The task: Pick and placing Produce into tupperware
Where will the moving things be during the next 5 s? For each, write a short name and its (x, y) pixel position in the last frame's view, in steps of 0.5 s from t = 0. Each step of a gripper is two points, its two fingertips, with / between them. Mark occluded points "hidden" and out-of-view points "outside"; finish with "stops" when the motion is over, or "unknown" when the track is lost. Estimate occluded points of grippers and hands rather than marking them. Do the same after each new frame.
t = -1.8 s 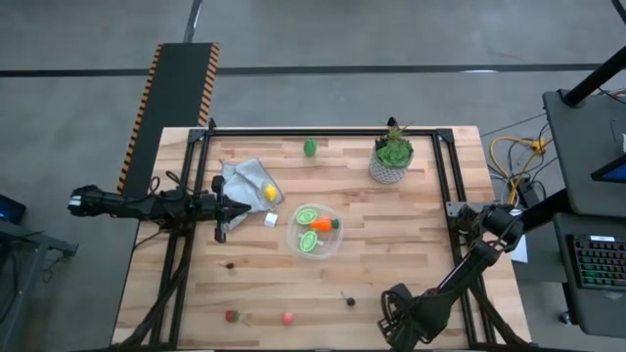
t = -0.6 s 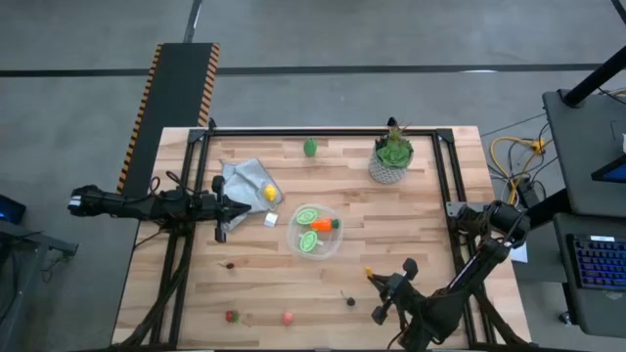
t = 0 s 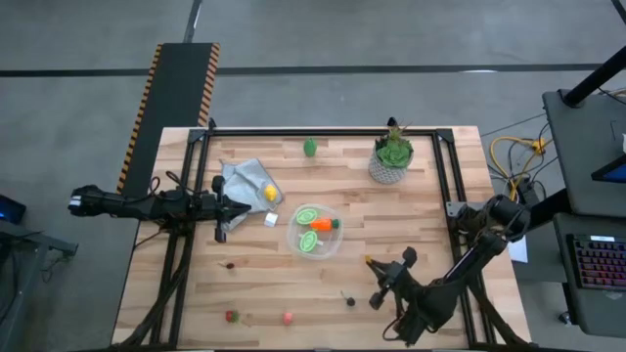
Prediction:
yellow toy banana: (368, 261) (383, 235) (391, 224) (375, 230) (359, 227) (338, 219) (325, 224) (323, 231) (324, 234) (325, 236) (324, 239)
robot's right gripper: (367, 261)/(367, 261) (382, 234)/(382, 234) (389, 225)/(389, 225) (375, 243)/(375, 243) (361, 231)/(361, 231) (340, 221)/(340, 221) (325, 229)/(325, 229) (327, 235)/(327, 235) (329, 239)/(329, 239) stops

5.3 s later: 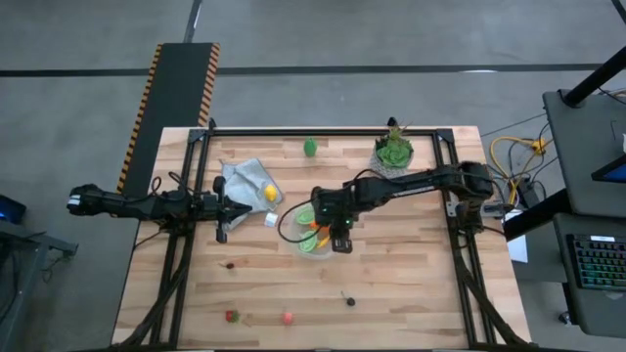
robot's right gripper: (330, 240)/(330, 235) (348, 251)/(348, 246) (367, 284)/(367, 278) (352, 310)/(354, 304) (339, 314)/(347, 299) (337, 308)/(347, 296) (347, 312)/(357, 299) (347, 303)/(356, 291) stops

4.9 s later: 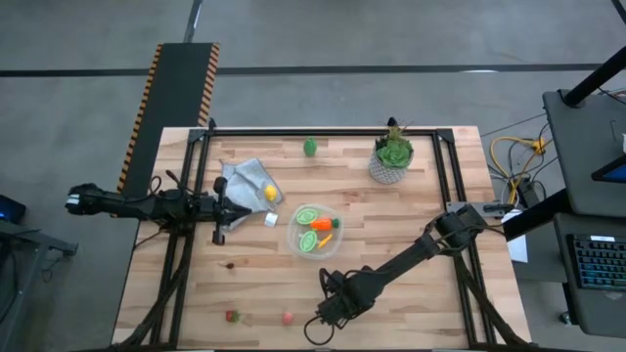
robot's right gripper: (347, 306)/(356, 295) (350, 304)/(354, 299) (351, 308)/(354, 302) (342, 309)/(345, 305) (314, 284)/(317, 278) (306, 254)/(308, 249) (317, 239)/(319, 234) (323, 241)/(326, 237) (322, 243)/(327, 234) (292, 215)/(296, 204) (320, 225)/(316, 210)

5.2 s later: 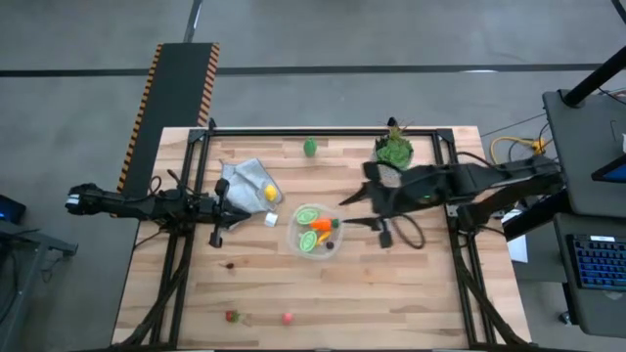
robot's left gripper: (251, 216)/(251, 216) (251, 202)/(251, 202) (246, 178)/(250, 188) (245, 158)/(255, 173) (254, 156)/(264, 172) (257, 151)/(270, 161) (258, 172)/(271, 178) (261, 178)/(275, 182) (261, 180)/(275, 183) (262, 187)/(276, 190) (263, 193)/(277, 197)
robot's right gripper: (343, 221)/(340, 207) (359, 207)/(359, 194) (357, 185)/(359, 171) (357, 182)/(360, 167) (357, 181)/(360, 167) (357, 181)/(360, 167) (357, 188)/(360, 175) (359, 192)/(361, 179) (363, 198)/(365, 186) stops

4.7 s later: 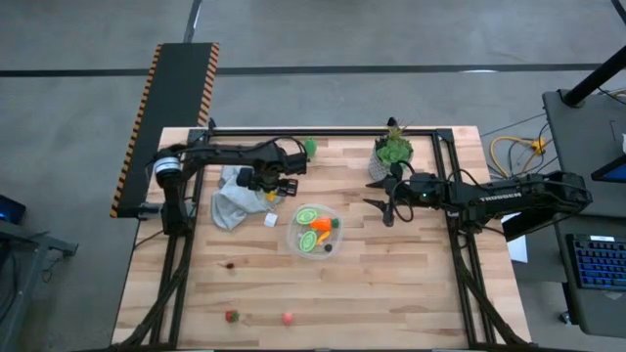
yellow toy lemon: (270, 193) (271, 193) (272, 194) (273, 194) (273, 194) (281, 192) (294, 190) (307, 188) (311, 202) (310, 216) (310, 220)
robot's left gripper: (261, 189)/(276, 193) (263, 194)/(277, 198) (268, 192)/(282, 196) (268, 191)/(282, 195) (269, 191)/(280, 195) (270, 190)/(280, 194) (281, 180)/(290, 184) (305, 173)/(312, 180) (310, 200)/(315, 209) (305, 215)/(309, 224) (303, 221)/(308, 231)
robot's right gripper: (363, 199)/(365, 187) (363, 200)/(365, 187) (363, 200)/(366, 188) (364, 200)/(366, 188) (364, 201)/(366, 189) (365, 201)/(367, 189) (365, 201)/(367, 189) (363, 197)/(365, 185) (358, 182)/(362, 169) stops

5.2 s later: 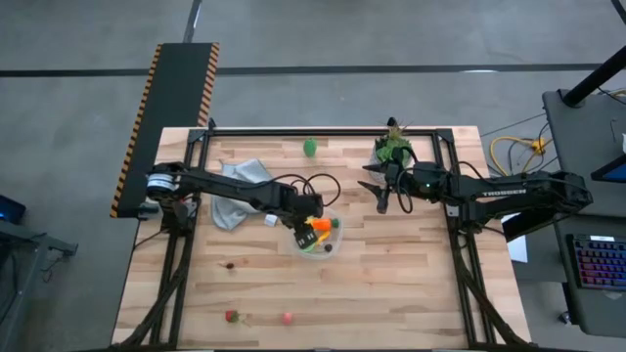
yellow toy lemon: (310, 222) (308, 223) (302, 225) stops
robot's left gripper: (303, 221)/(308, 230) (303, 220)/(309, 231) (303, 220)/(309, 231) (303, 220)/(308, 233) (265, 217)/(270, 231) (235, 243)/(239, 259) (229, 257)/(232, 272) stops

